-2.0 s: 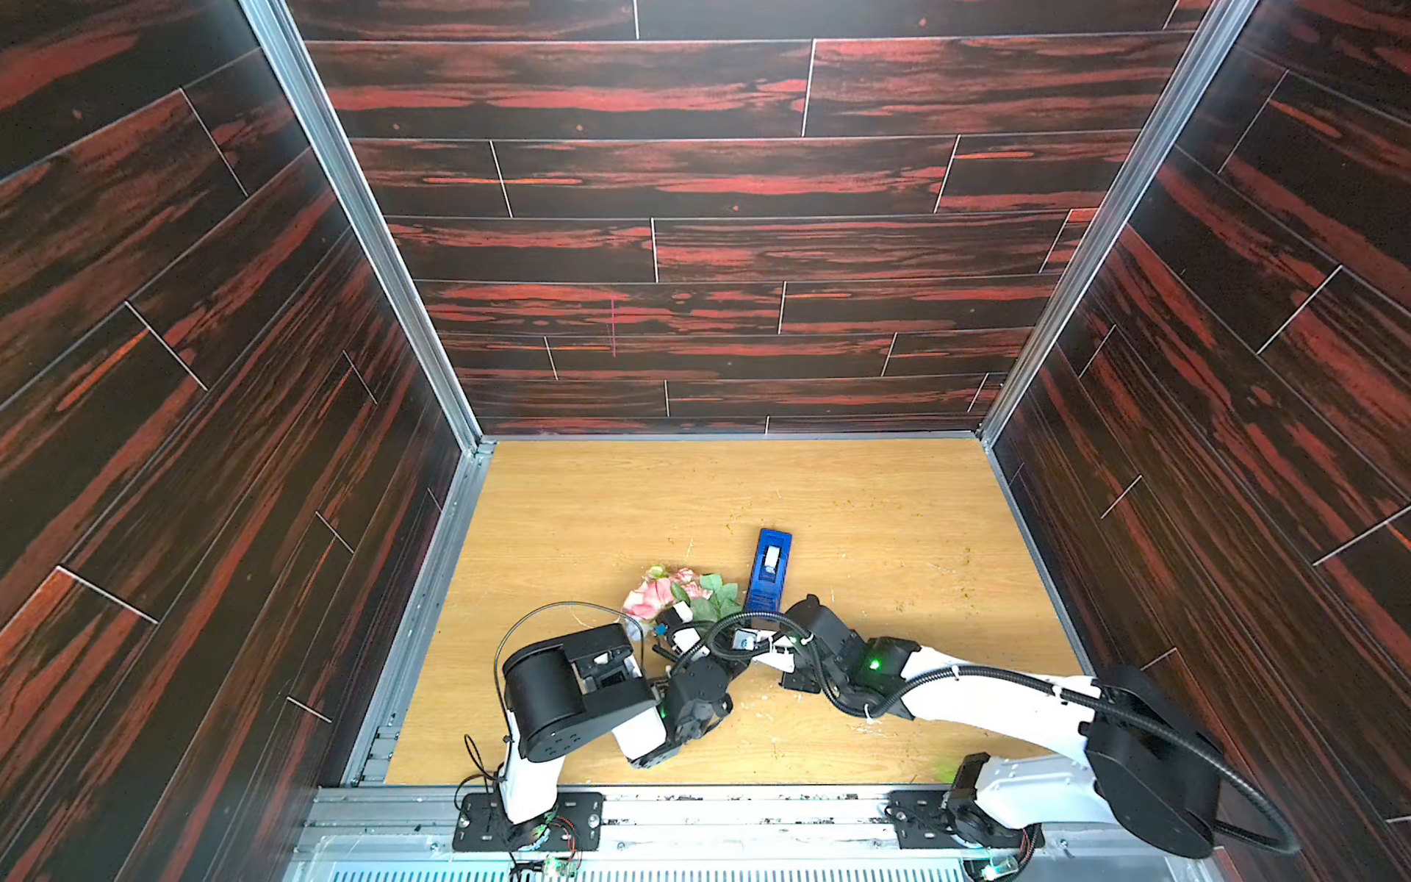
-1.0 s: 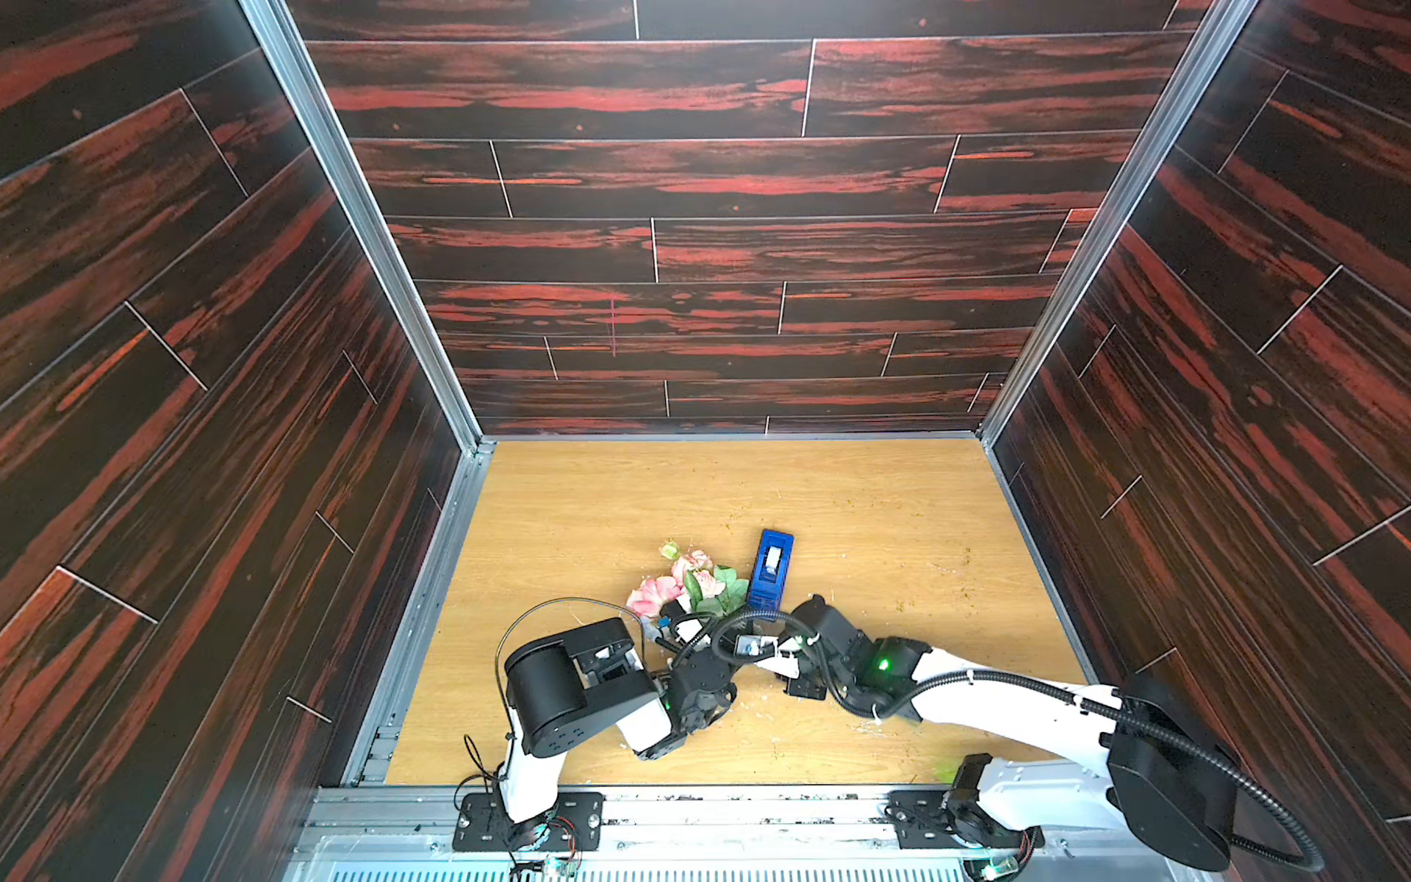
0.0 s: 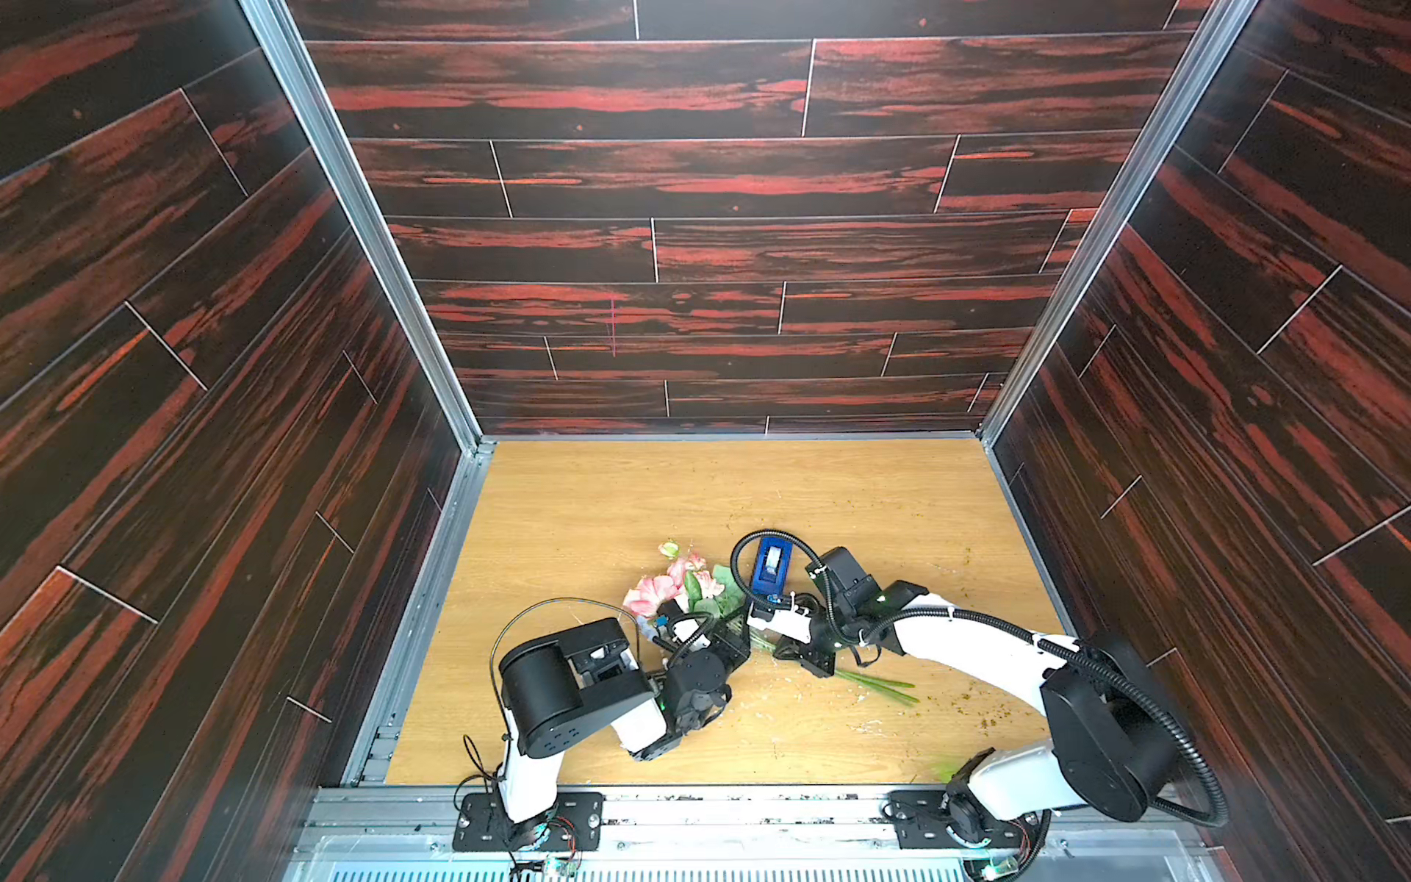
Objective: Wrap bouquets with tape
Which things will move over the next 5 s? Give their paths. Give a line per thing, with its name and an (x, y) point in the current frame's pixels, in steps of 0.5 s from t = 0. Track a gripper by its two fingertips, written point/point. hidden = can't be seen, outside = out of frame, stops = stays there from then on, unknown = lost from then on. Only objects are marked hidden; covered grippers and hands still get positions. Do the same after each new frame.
robot's left gripper: (745, 613)/(747, 611) (720, 629)/(734, 613) (678, 622)/(691, 604) (609, 610)/(645, 597) (707, 567)/(728, 565) (744, 609)/(760, 608) (754, 614)/(764, 613) stops

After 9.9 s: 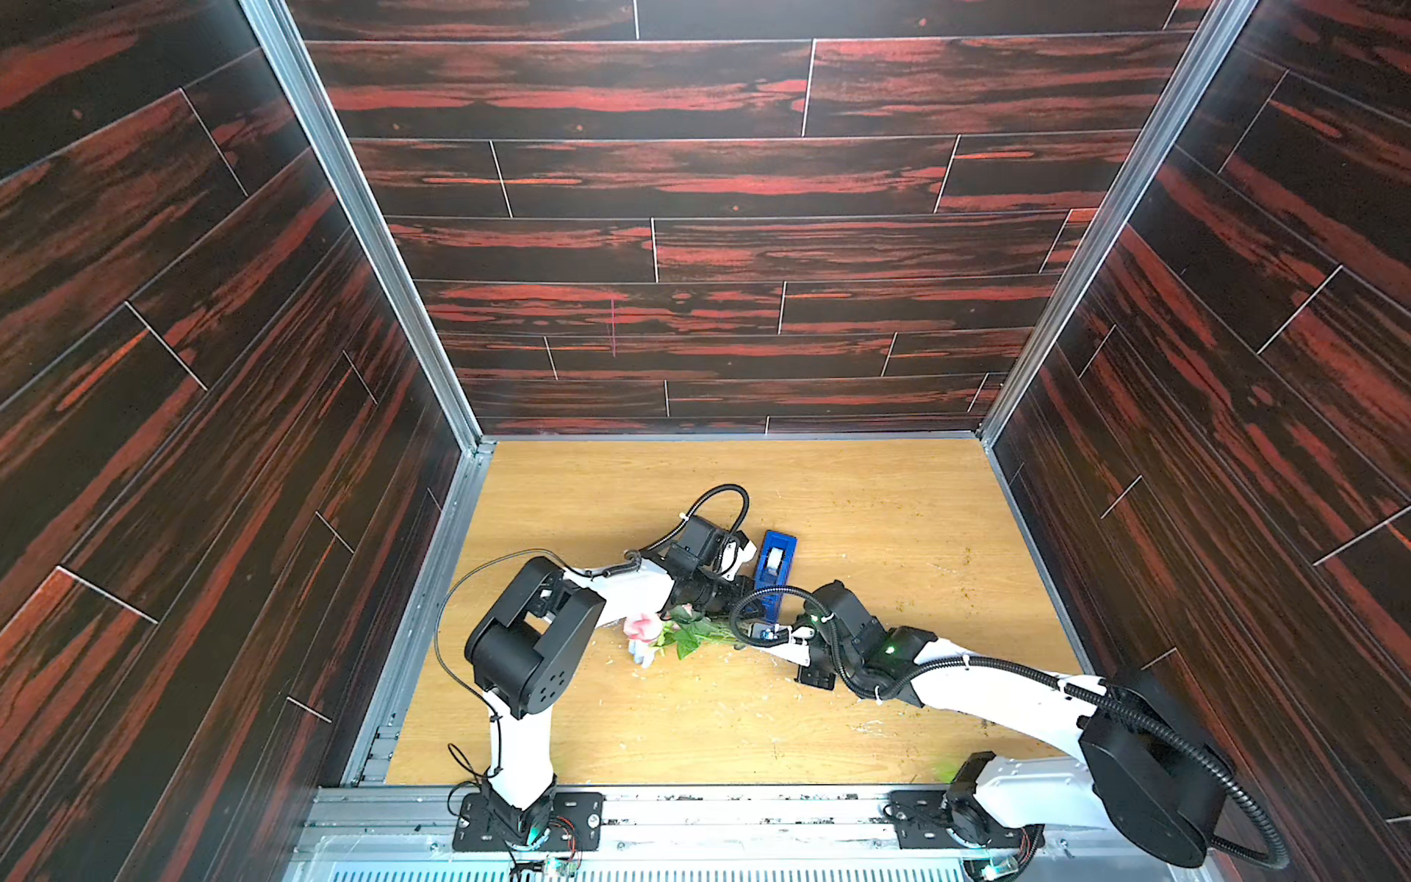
bouquet of pink flowers with green stems: (741, 639) (738, 642) (736, 642) (736, 643) (735, 635) (725, 604) (709, 543) (723, 496) (733, 487) stops
robot's left gripper: (761, 614)/(761, 614) (761, 616)/(761, 616) (759, 629)/(759, 629) (744, 627)/(749, 627) (691, 577)/(720, 575) (678, 592)/(702, 595) (698, 614)/(717, 621) (715, 586)/(733, 596) (720, 561)/(731, 578) (737, 538)/(741, 560) (746, 526)/(750, 550)
robot's right gripper: (781, 649)/(781, 646) (778, 654)/(778, 651) (779, 654)/(780, 651) (777, 656)/(777, 653) (778, 653)/(779, 651) (763, 632)/(763, 629) (758, 575)/(759, 573) (766, 555)/(767, 553) (777, 557)/(777, 556) stops

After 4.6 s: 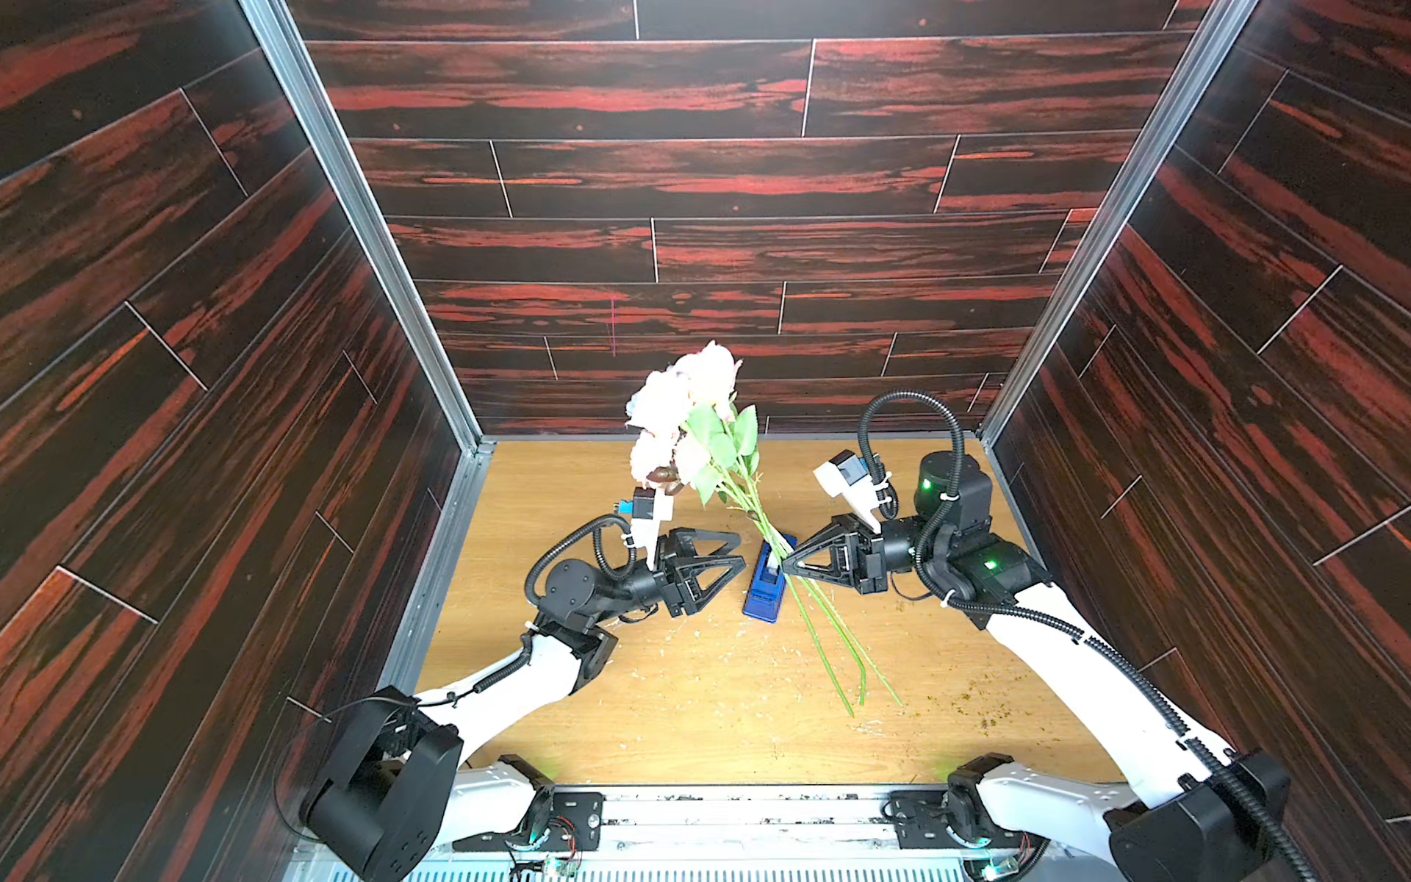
bouquet of pink flowers with green stems: (739, 483) (739, 483) (739, 483) (741, 483) (728, 492) (720, 509) (717, 517) stops
robot's left gripper: (738, 538)/(742, 561) (747, 525)/(750, 548) (749, 532)/(750, 548) (746, 542)/(747, 547) (753, 554)/(753, 555) (748, 537)/(748, 537) (741, 530)/(747, 534) (698, 551)/(711, 557) (729, 563)/(739, 565) (718, 561)/(727, 567) (730, 563)/(739, 567)
robot's right gripper: (783, 563)/(783, 562) (784, 562)/(783, 561) (784, 565)/(783, 563) (785, 559)/(785, 558) (773, 564)/(774, 563) (759, 576)/(761, 575) (757, 574)/(759, 573) (758, 574)/(760, 572) (750, 581)/(752, 579) stops

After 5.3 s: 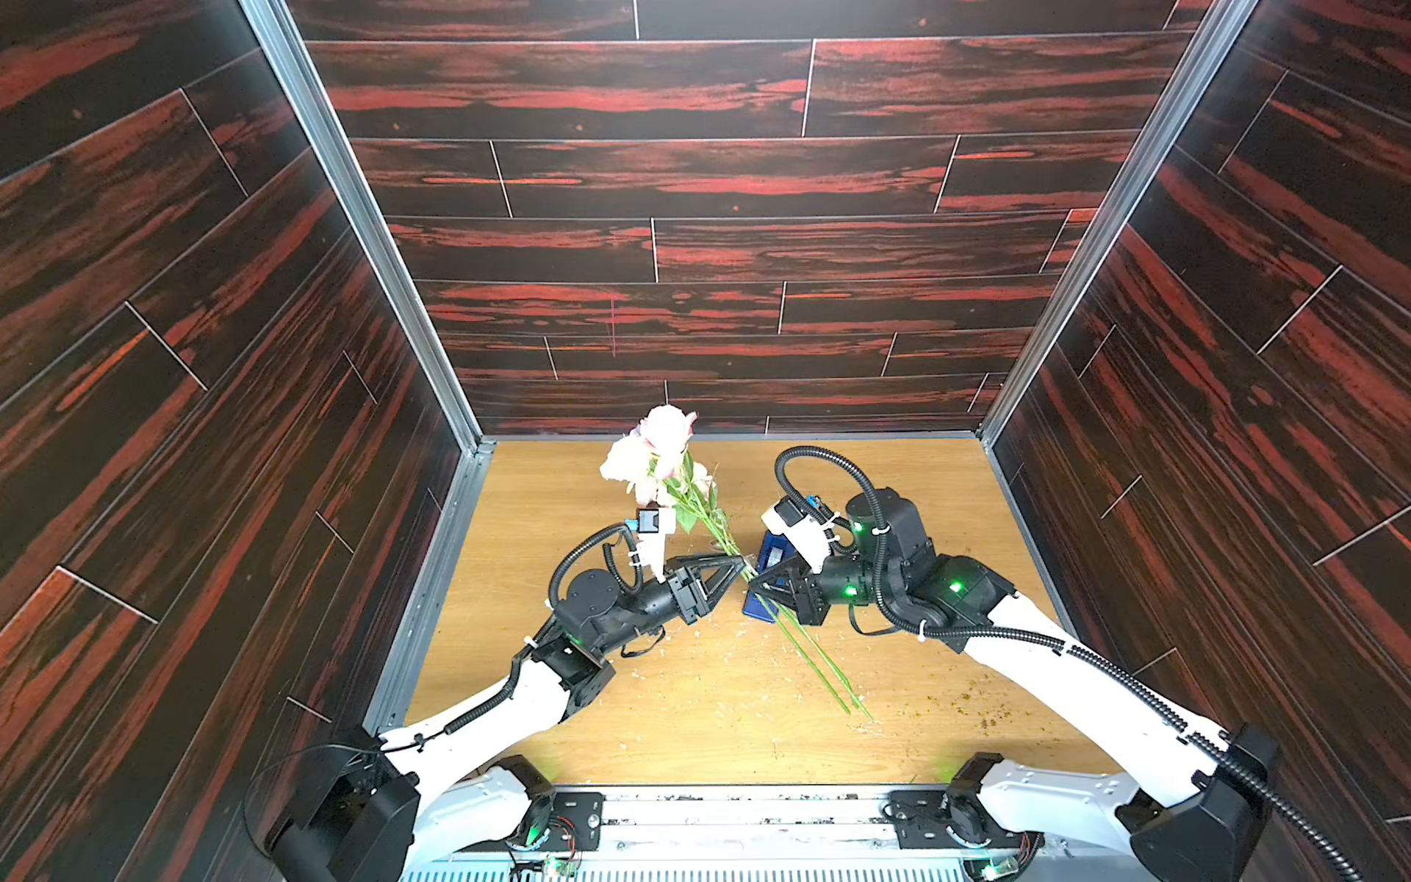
bouquet of pink flowers with green stems: (710, 518) (714, 527) (718, 536) (715, 536) (716, 534) (717, 540) (714, 534) (697, 532) (665, 547) (640, 561) (637, 562)
robot's left gripper: (733, 557)/(742, 561) (736, 551)/(747, 549) (732, 552)/(743, 547) (697, 564)/(710, 559) (736, 576)/(748, 572) (736, 572)/(746, 567) (723, 569)/(733, 566) (598, 602)/(612, 596) (587, 620)/(604, 612) (531, 568)/(586, 554) (473, 599)/(528, 578)
robot's right gripper: (751, 584)/(752, 582) (749, 589)/(751, 588) (753, 591)/(755, 589) (752, 587)/(754, 586) (750, 589)/(752, 587) (752, 591)/(754, 589) (750, 594)/(751, 592) (706, 579)/(708, 579) (660, 553)/(705, 558) (866, 490)/(927, 499) (903, 566)/(960, 571)

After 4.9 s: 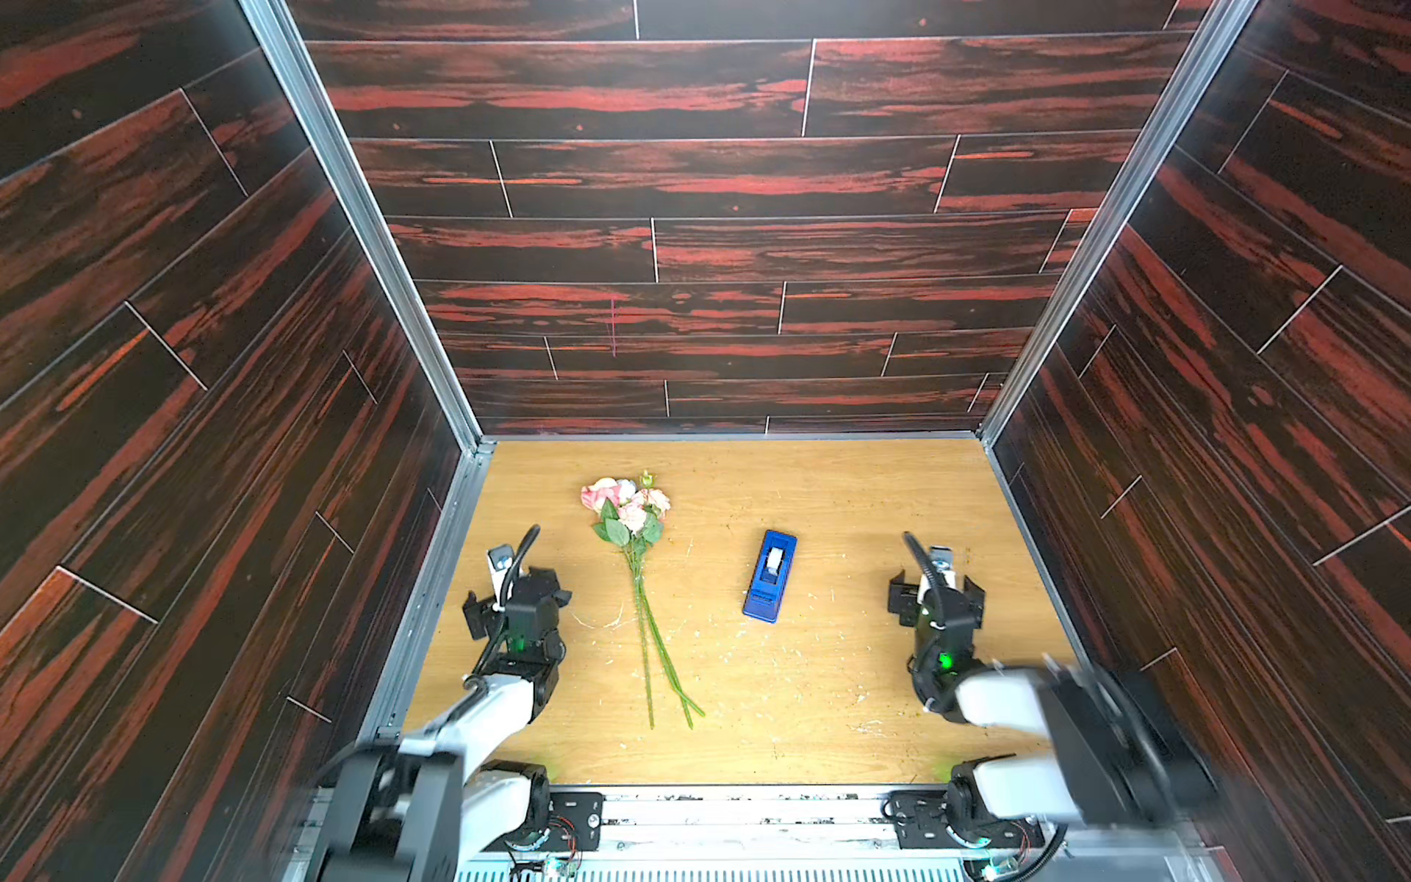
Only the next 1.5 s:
robot's left gripper: (473, 594)/(529, 572) (493, 557)/(548, 545) (517, 561)/(569, 552) (517, 561)/(569, 551)
robot's right gripper: (905, 572)/(963, 578) (929, 543)/(984, 551) (913, 543)/(965, 548) (913, 543)/(964, 548)

